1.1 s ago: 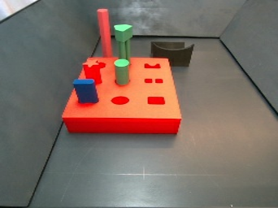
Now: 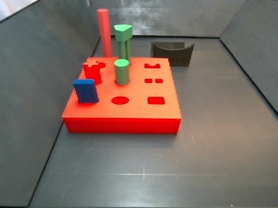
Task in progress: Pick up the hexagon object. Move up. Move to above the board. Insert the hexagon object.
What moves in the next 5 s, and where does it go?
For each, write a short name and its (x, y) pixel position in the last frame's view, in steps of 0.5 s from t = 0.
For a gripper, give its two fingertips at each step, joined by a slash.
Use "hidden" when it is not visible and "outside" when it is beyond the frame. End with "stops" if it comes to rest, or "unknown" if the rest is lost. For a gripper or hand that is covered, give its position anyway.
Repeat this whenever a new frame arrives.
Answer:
red hexagonal peg: (105, 36) (105, 36) (104, 36) (102, 36) (102, 35) (102, 31) (96, 19) (87, 3) (96, 0) (109, 0) (122, 0)
gripper: (120, 7)/(92, 8) (115, 18)/(88, 18) (115, 25)/(88, 24) (108, 25)/(96, 24) (108, 25)/(95, 25) (109, 19)/(97, 19) (104, 4)/(91, 4) outside outside outside outside

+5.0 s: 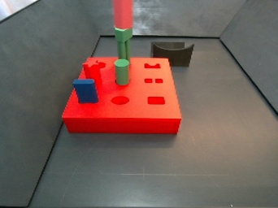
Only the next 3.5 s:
red hexagonal peg: (122, 0) (129, 0) (105, 14) (90, 21) (92, 30) (92, 34) (94, 41) (96, 48)
gripper: outside outside outside (94, 3)/(76, 1) (101, 16)/(84, 15) (101, 23)/(85, 22) (102, 21)/(87, 21) (105, 34)/(90, 34)

